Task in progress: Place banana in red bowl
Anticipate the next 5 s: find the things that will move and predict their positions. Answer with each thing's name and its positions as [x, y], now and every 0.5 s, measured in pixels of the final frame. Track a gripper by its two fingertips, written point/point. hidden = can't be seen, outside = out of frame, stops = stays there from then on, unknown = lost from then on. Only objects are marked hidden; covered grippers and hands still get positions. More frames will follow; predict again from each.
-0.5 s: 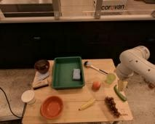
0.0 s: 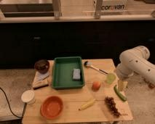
robot's right gripper: [120, 89]/[115, 72] [120, 89]/[115, 72] [120, 90]/[115, 72] [113, 91]/[107, 74] [108, 94]/[101, 76] [104, 95]/[96, 78] [100, 97]/[91, 81] [98, 99]/[89, 83] [96, 102]/[87, 86] [94, 104]/[85, 89] [93, 106]/[84, 91]

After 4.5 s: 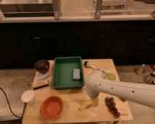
yellow banana: [87, 105] [86, 104] [84, 104] [83, 103] [81, 103] [80, 103] [78, 102] [77, 102] [75, 101] [74, 101] [72, 101]
robot's right gripper: [94, 104]/[85, 89] [93, 106]/[84, 91] [93, 108]/[84, 92] [92, 109]/[83, 93] [92, 109]/[83, 94] [89, 107]/[85, 99] [88, 102]/[87, 100] [86, 100]/[85, 98] [83, 98]/[82, 96] [80, 98]/[78, 95] [76, 98]/[74, 95]

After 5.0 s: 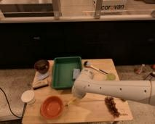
yellow banana: [72, 101] [70, 101] [67, 102] [65, 102] [62, 103] [59, 103] [57, 103] [54, 104] [51, 104] [49, 105] [46, 105]
robot's right gripper: [76, 98]/[74, 95] [71, 95]/[70, 94] [67, 95]/[65, 93] [63, 95]/[61, 94] [58, 96]/[56, 95] [53, 98]/[51, 97] [51, 99]/[49, 98] [49, 101]/[47, 100] [48, 101]/[46, 101] [47, 102]/[45, 101] [47, 102]/[44, 102]

